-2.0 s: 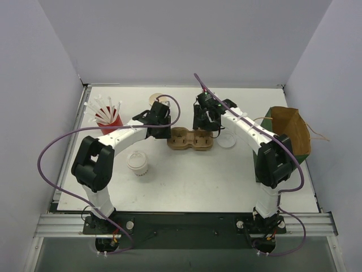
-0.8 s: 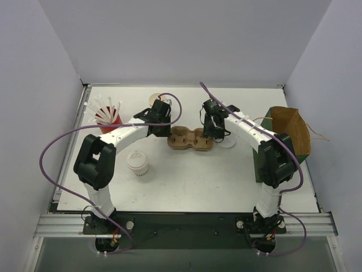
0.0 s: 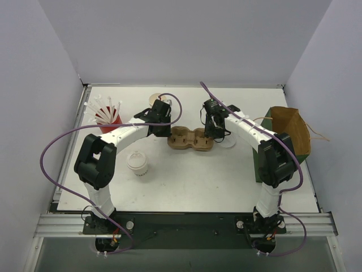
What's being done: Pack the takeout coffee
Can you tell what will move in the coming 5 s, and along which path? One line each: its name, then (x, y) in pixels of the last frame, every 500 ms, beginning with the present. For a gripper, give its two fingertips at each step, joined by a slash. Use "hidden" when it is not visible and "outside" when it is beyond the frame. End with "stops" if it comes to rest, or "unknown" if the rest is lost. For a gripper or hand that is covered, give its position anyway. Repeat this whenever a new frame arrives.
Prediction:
brown pulp cup carrier: (190, 138) (189, 138) (190, 136) (191, 133) (187, 157) (185, 173) stops
brown pulp cup carrier: (190, 140) (190, 140) (190, 140) (190, 140) (190, 140) (190, 140) (190, 139) (193, 130) (204, 115) stops
robot's left gripper: (169, 135)/(170, 135) (169, 135)/(169, 135) (169, 133)/(170, 133) (170, 131)/(170, 131) (165, 155)/(165, 155) (162, 168)/(164, 168) (159, 160)/(167, 161) (154, 150)/(163, 150) (157, 152)/(165, 153) (169, 166)/(180, 169) (179, 169)/(192, 175)
robot's right gripper: (209, 137)/(214, 138) (211, 138)/(213, 138) (212, 135)/(213, 135) (213, 131)/(214, 131) (212, 156)/(214, 156) (209, 157)/(215, 157) (189, 150)/(194, 151) (184, 135)/(188, 135) (184, 116)/(191, 117) (199, 104)/(209, 106) (237, 117)/(250, 121)

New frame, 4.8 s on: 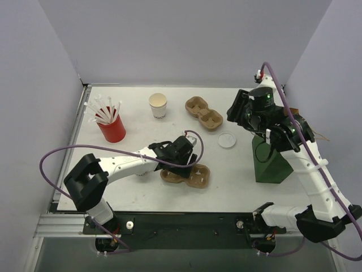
brown pulp cup carrier: (185, 173) (185, 174) (185, 165) (185, 158) (183, 154) (179, 146) (173, 133) (174, 129) (185, 126) (194, 125) (202, 122)
green paper bag: (280, 145) (280, 145) (280, 145) (280, 145) (280, 145) (263, 135) (230, 146) (218, 149) (217, 148) (223, 147) (223, 147)
robot's left gripper: (176, 169)/(189, 175) (182, 170)/(190, 174) (181, 163)/(187, 166) (182, 151)/(188, 154) (181, 150)/(187, 153) (179, 140)/(185, 143) (172, 118)/(179, 122) (172, 123)/(178, 127) (184, 118)/(190, 123) (194, 116)/(199, 122) (201, 112)/(207, 119)
robot's right gripper: (229, 112)/(241, 115) (248, 125)/(263, 129) (274, 130)/(289, 137) (296, 122)/(311, 133) (298, 131)/(314, 143) (279, 133)/(280, 134) (241, 136)/(243, 136) (224, 143)/(230, 142) (223, 134)/(233, 133) (235, 132)/(246, 132) (239, 121)/(250, 121)

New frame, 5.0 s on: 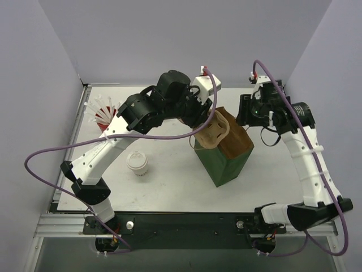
brown pulp cup carrier: (203, 121) (206, 123) (209, 132) (207, 141) (205, 142) (207, 141) (205, 146) (206, 152) (206, 155) (203, 150) (205, 145)
green paper bag: (223, 147) (223, 147) (217, 146) (212, 145) (210, 148) (209, 149) (215, 150) (211, 151) (207, 153) (206, 150) (207, 148)
robot's left gripper: (202, 112)/(208, 118) (205, 114)/(210, 121) (210, 117)/(214, 124) (206, 132)/(209, 139) (206, 129)/(208, 137) (209, 126)/(212, 134) (206, 136)/(209, 144) (209, 140)/(211, 148) (209, 143)/(211, 151) (204, 139)/(206, 146) (206, 137)/(209, 144)
robot's right gripper: (237, 120)/(248, 120) (232, 124)/(239, 123) (227, 128)/(228, 128) (225, 126)/(226, 126) (220, 131)/(222, 130) (220, 131)/(221, 131) (219, 131)/(221, 131) (216, 131)/(217, 131) (214, 131)/(216, 132) (212, 131)/(214, 131) (215, 129)/(217, 130)

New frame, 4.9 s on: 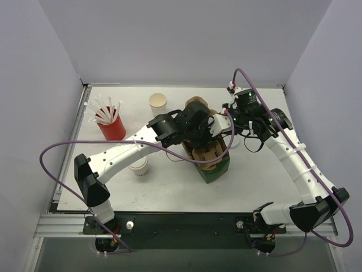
brown pulp cup carrier: (205, 146) (207, 144) (208, 142) (206, 142) (204, 144) (203, 146) (202, 146) (202, 148) (200, 152) (199, 156) (199, 157)
green paper bag: (207, 148) (209, 147) (210, 147) (210, 146) (210, 145) (206, 147) (201, 149) (199, 151) (198, 153) (198, 156) (197, 156)
robot's left gripper: (205, 137)/(208, 144) (206, 134)/(209, 141) (205, 132)/(208, 138) (204, 133)/(207, 140) (199, 136)/(202, 142) (197, 138)/(200, 145) (200, 137)/(203, 144) (199, 141)/(201, 148) (198, 142)/(200, 149) (197, 146)/(198, 153) (197, 146)/(199, 153)
robot's right gripper: (214, 130)/(216, 130) (219, 129)/(221, 129) (221, 128)/(222, 128) (225, 128)/(227, 128) (228, 126)/(229, 127) (232, 126)/(233, 127) (219, 134)/(220, 134) (217, 135)/(218, 136) (215, 134)/(216, 134) (213, 137)/(215, 137) (213, 137)/(215, 137)

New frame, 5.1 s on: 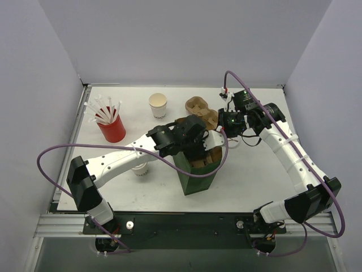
robot's left gripper: (197, 146)/(199, 153) (195, 142)/(199, 156) (193, 140)/(197, 157) (196, 131)/(203, 149) (195, 127)/(202, 143) (191, 119)/(201, 131) (170, 119)/(182, 124) (163, 129)/(175, 132) (170, 133)/(181, 135) (172, 136)/(183, 139) (174, 138)/(183, 140)

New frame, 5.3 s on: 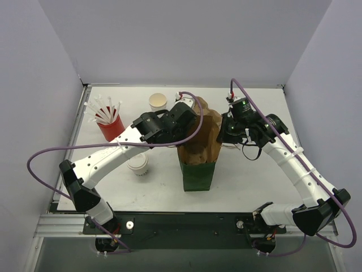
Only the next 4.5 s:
brown pulp cup carrier: (196, 160) (204, 157) stops
green paper bag: (199, 152) (207, 149) (210, 147) stops
robot's left gripper: (181, 139)/(181, 139) (196, 132)/(196, 132) (197, 130)/(197, 130) (194, 131)/(195, 131) (191, 129)/(198, 131) (184, 118)/(200, 123) (136, 126)/(156, 127) (124, 156)/(144, 156) stops
robot's right gripper: (217, 140)/(219, 140) (226, 137)/(227, 137) (229, 136)/(231, 136) (224, 133)/(228, 133) (219, 125)/(228, 126) (222, 124)/(231, 125) (223, 126)/(233, 127) (224, 128)/(234, 129) stops

